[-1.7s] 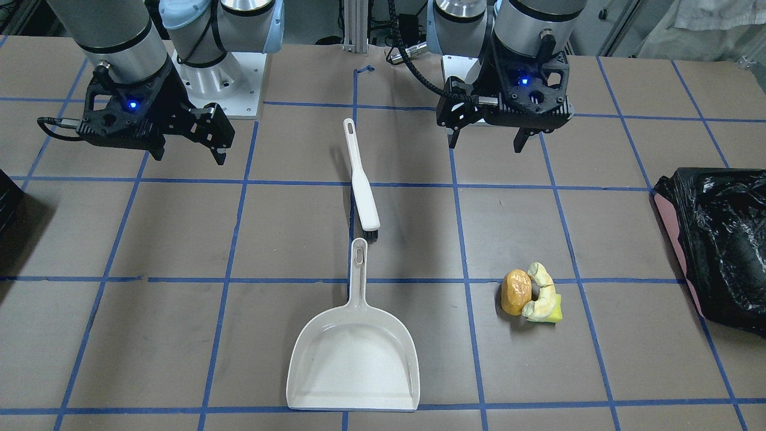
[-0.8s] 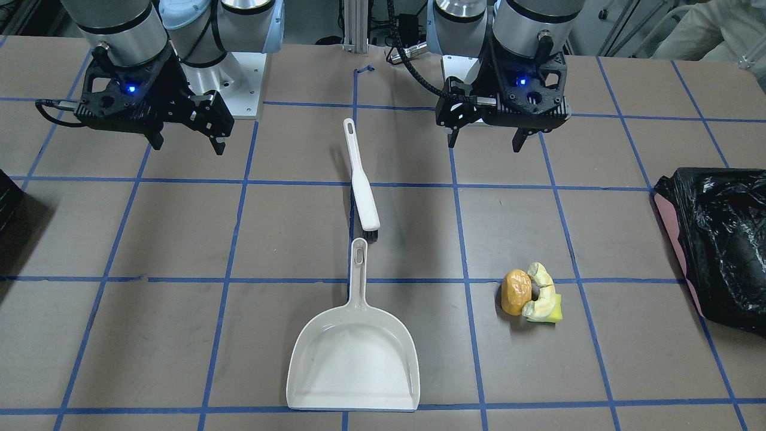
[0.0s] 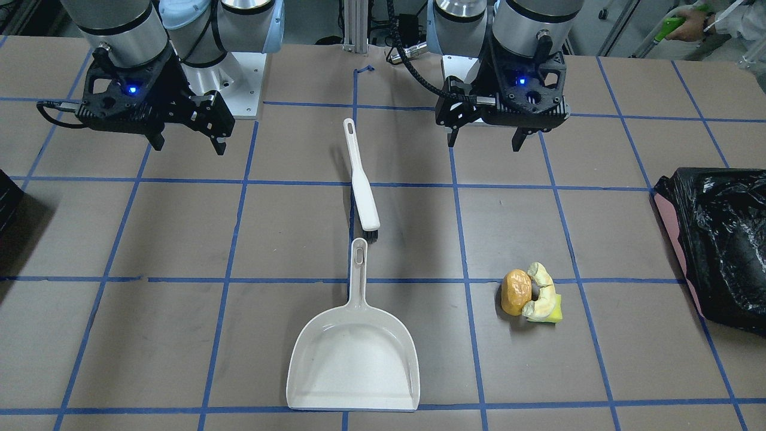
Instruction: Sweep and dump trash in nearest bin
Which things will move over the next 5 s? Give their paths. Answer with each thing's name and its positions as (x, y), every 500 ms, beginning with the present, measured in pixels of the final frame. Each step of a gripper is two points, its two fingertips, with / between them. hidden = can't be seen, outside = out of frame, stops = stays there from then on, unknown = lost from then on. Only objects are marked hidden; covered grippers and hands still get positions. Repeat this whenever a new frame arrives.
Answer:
white dustpan: (354, 348) (354, 348) (354, 348) (354, 348) (354, 348) (354, 348) (354, 348) (354, 348) (355, 349) (356, 353) (400, 348)
robot's left gripper: (510, 149)/(452, 145) (510, 149)/(451, 145) (510, 156)/(452, 153) (511, 217)/(453, 214) (495, 284)/(440, 284) (430, 305)/(378, 302) (391, 296)/(342, 290) (384, 283)/(339, 277) (377, 280)/(347, 277) (373, 281)/(357, 279) (425, 296)/(409, 289)
robot's right gripper: (219, 152)/(162, 146) (225, 151)/(168, 146) (264, 152)/(212, 148) (313, 145)/(265, 141) (348, 151)/(305, 148) (371, 145)/(332, 144) (369, 138)/(332, 138) (370, 143)/(337, 145) (366, 149)/(340, 150) (363, 150)/(343, 151) (359, 150)/(348, 151)

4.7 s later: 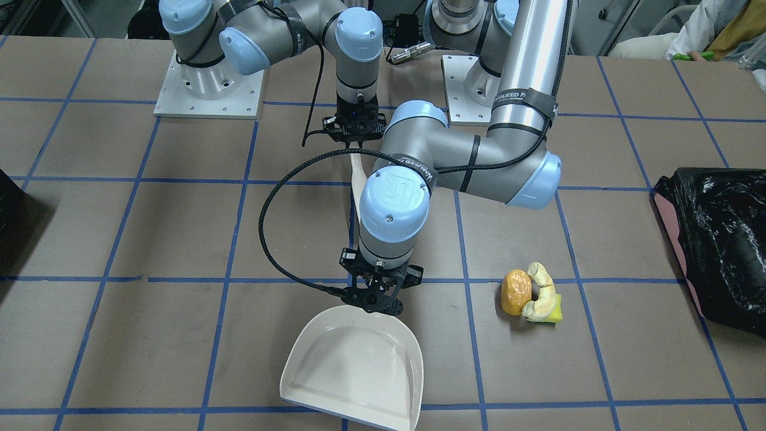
white hand brush: (361, 184) (362, 186) (363, 187) (356, 194) (337, 210) (331, 231) (368, 251) (406, 271) (441, 287) (470, 286) (498, 285)
white dustpan: (357, 354) (435, 342) (513, 330) (582, 308) (623, 287) (628, 286) (624, 288) (619, 290) stops
robot's left gripper: (386, 285)/(370, 281) (465, 300)/(449, 291) (570, 281)/(555, 268) (662, 263)/(649, 247) (707, 272)/(699, 255) (711, 288)/(705, 271) (696, 291)/(690, 276) (689, 293)/(684, 278) stops
robot's right gripper: (359, 150)/(347, 151) (359, 150)/(349, 151) (361, 149)/(351, 150) (357, 148)/(346, 148) (343, 159)/(331, 159) (327, 179)/(314, 179) (343, 195)/(330, 195) (398, 208)/(386, 208) (447, 230)/(434, 230) (481, 239)/(469, 239) (502, 231)/(490, 231)

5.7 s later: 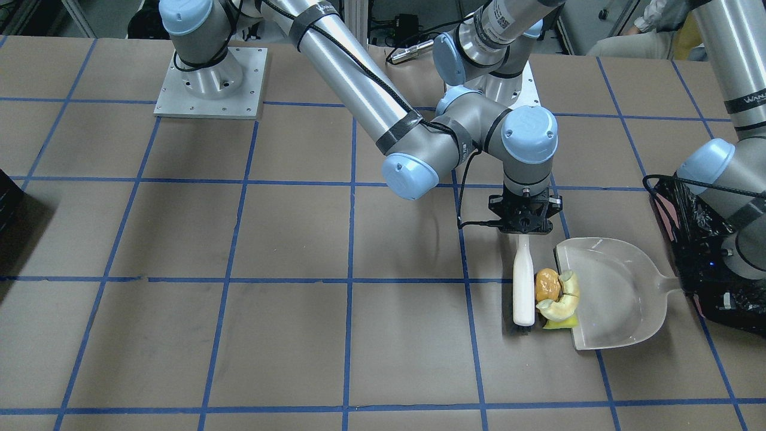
white hand brush: (523, 279) (551, 271) (570, 261) (584, 248) (595, 239) (573, 254) (520, 276) (429, 302) (374, 259) (327, 220) (343, 209)
white dustpan: (615, 292) (615, 292) (615, 292) (615, 292) (616, 292) (619, 293) (627, 286) (642, 270) (686, 240) (729, 212) (754, 204)
orange-brown bread roll: (546, 289) (576, 289) (596, 286) (608, 282) (620, 278) (618, 278) (624, 270) (640, 251) (695, 221) (746, 192) (764, 178)
pale croissant: (563, 297) (600, 312) (615, 319) (617, 320) (619, 321) (620, 322) (629, 316) (649, 301) (702, 269) (748, 241) hidden
yellow sponge piece: (560, 318) (576, 325) (583, 321) (585, 310) (587, 301) (590, 301) (601, 294) (623, 277) (677, 239) (729, 205) (753, 198)
robot's left gripper: (689, 293)/(684, 278) (689, 293)/(684, 277) (689, 293)/(684, 277) (689, 293)/(685, 277) (690, 293)/(685, 277) (690, 293)/(685, 278) (688, 287)/(681, 272) (706, 261)/(698, 246) (765, 221)/(756, 206) outside outside
robot's right gripper: (529, 226)/(517, 226) (556, 219)/(543, 219) (578, 210)/(566, 211) (593, 196)/(581, 197) (599, 187)/(586, 188) (590, 186)/(576, 187) (531, 218)/(518, 219) (435, 235)/(422, 236) (362, 200)/(349, 199) (339, 166)/(327, 165) (351, 160)/(340, 159)

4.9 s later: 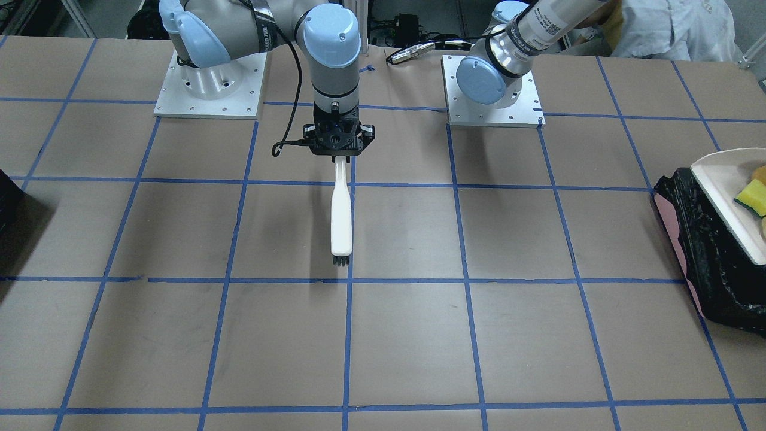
white hand brush: (341, 210) (347, 207) (352, 205) (355, 201) stops
white dustpan: (754, 204) hidden hidden hidden hidden hidden hidden (759, 272) (719, 335) (650, 369) (565, 388)
orange-brown bread roll: (764, 178) hidden hidden (711, 224) (710, 223) (710, 223) (710, 223) (710, 223) (710, 223) hidden hidden
pale croissant: hidden hidden hidden (752, 251) (738, 247) (724, 242) stops
yellow sponge piece: (753, 198) hidden hidden (744, 273) stops
robot's left gripper: outside outside outside outside outside outside outside outside outside (698, 312)/(676, 301) (580, 318)/(560, 313)
robot's right gripper: (347, 162)/(335, 161) (354, 160)/(343, 160) (352, 162)/(341, 162) (357, 158)/(347, 158) (364, 154)/(354, 153) (359, 156)/(349, 156) (358, 156)/(348, 156) (360, 156)/(350, 155) (359, 156)/(349, 156) (361, 156)/(347, 155) (366, 156)/(344, 155)

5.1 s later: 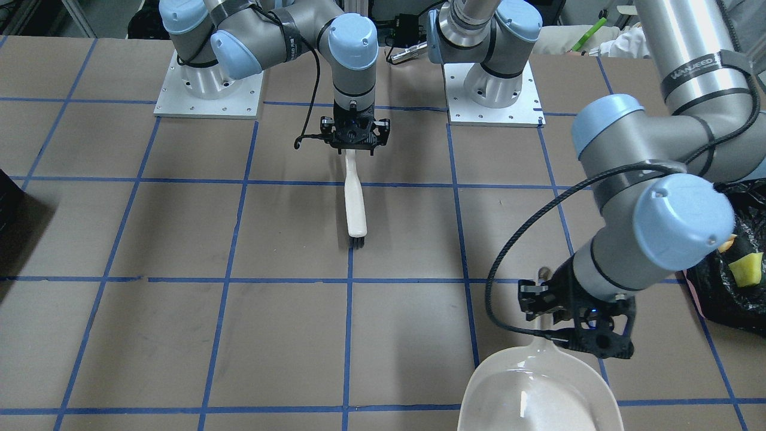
white dustpan: (541, 393) (465, 388) (399, 380) (361, 367) (355, 360) (349, 352) (344, 346) stops
robot's left gripper: (549, 318)/(530, 315) (466, 316)/(448, 314) (411, 303)/(394, 301) (376, 287)/(359, 285) (364, 271)/(348, 268) (364, 264)/(349, 261) (364, 272)/(349, 270) (365, 273)/(349, 271) (373, 272)/(339, 268) (385, 251)/(336, 245) (406, 196)/(353, 189)
robot's right gripper: (368, 156)/(344, 154) (373, 146)/(333, 146) (338, 134)/(294, 133) (299, 113)/(248, 111) (237, 121)/(179, 120) (207, 141)/(147, 137) (201, 154)/(138, 150) (199, 154)/(137, 151) (202, 156)/(139, 154) (206, 172)/(144, 170) (206, 178)/(144, 176)

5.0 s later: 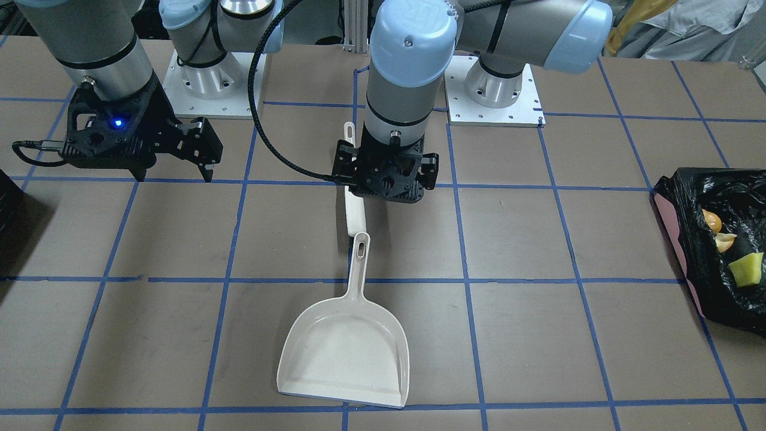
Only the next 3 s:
robot's left gripper: (406, 196)/(353, 189) (457, 172)/(402, 167) (524, 145)/(467, 139) (542, 146)/(484, 137) (548, 164)/(487, 154) stops

